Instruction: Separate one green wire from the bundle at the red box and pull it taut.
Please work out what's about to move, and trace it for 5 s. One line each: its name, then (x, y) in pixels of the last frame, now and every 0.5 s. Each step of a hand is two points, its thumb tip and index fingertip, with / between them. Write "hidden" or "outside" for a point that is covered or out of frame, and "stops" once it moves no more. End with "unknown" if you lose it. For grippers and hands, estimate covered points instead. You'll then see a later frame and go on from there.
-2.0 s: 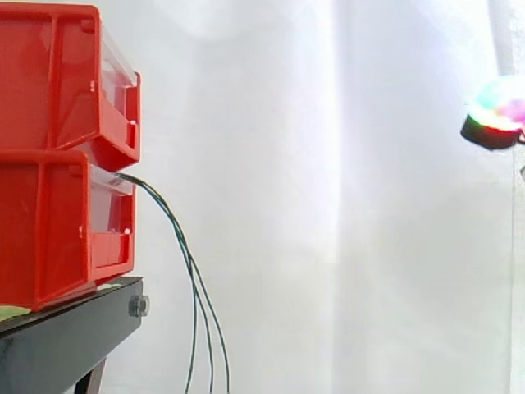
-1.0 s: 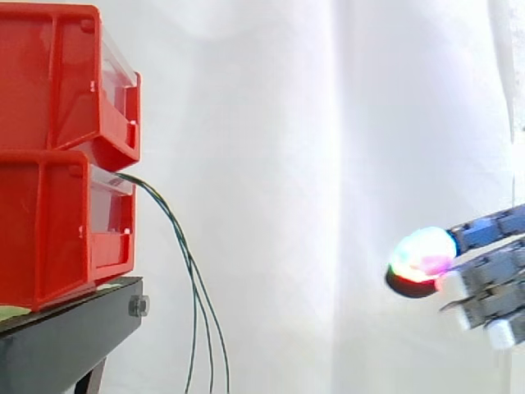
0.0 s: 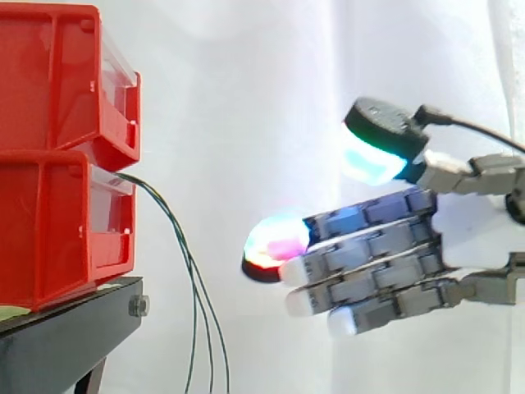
green wire: (195, 267) (195, 267) (195, 267) (195, 265) (204, 258) (225, 242) (246, 226) (258, 213) (265, 202) (297, 176) (326, 143)
green wire: (189, 268) (189, 268) (189, 268) (187, 268) (196, 262) (222, 246) (247, 231) (262, 218) (269, 206) (299, 177) (322, 140)
green wire: (191, 269) (191, 269) (191, 269) (187, 269) (195, 263) (221, 248) (248, 233) (263, 220) (269, 207) (301, 179) (322, 141)
five-fingered robot hand: (367, 158)/(269, 243) (316, 207)/(237, 291) (277, 231)/(205, 309) (248, 251)/(169, 331) (235, 247)/(157, 329) (249, 209)/(180, 288) (263, 171)/(204, 248) (269, 159)/(220, 226) (268, 164)/(232, 218) (297, 151)/(249, 176) (308, 109)/(289, 148)

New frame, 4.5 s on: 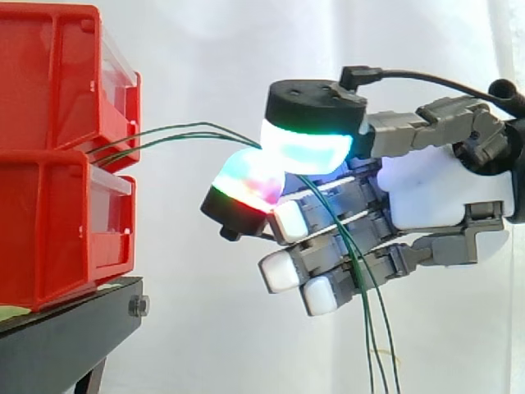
green wire: (297, 176) (326, 143) (307, 140) (324, 128) (320, 132) (315, 136) (310, 143) (305, 157) (300, 169) (310, 158) (307, 145)
green wire: (299, 177) (322, 140) (314, 137) (319, 132) (314, 138) (310, 145) (305, 153) (300, 164) (296, 173) (240, 229) (226, 231)
green wire: (301, 179) (322, 141) (312, 140) (311, 142) (308, 147) (306, 152) (302, 160) (297, 172) (292, 183) (244, 234) (229, 235)
five-fingered robot hand: (297, 151)/(249, 176) (308, 109)/(289, 148) (326, 128)/(280, 141) (299, 74)/(280, 135) (300, 79)/(281, 141) (300, 84)/(283, 146) (303, 97)/(284, 157) (307, 121)/(286, 177) (310, 142)/(287, 193) (310, 138)/(291, 173) (313, 118)/(290, 163)

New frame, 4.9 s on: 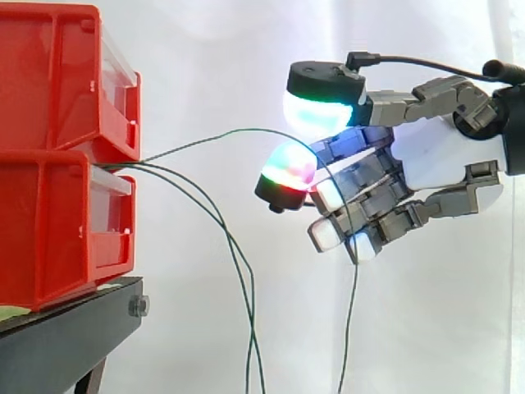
green wire: (304, 144) (319, 146) (334, 151) (334, 176) (319, 211) (318, 198) stops
green wire: (226, 231) (223, 235) (220, 238) (223, 241) stops
green wire: (229, 235) (228, 235) (227, 236) (227, 241) stops
five-fingered robot hand: (312, 117)/(289, 164) (318, 120)/(296, 160) (326, 125)/(304, 160) (342, 156)/(323, 193) (356, 203)/(333, 238) (349, 189)/(323, 224) stops

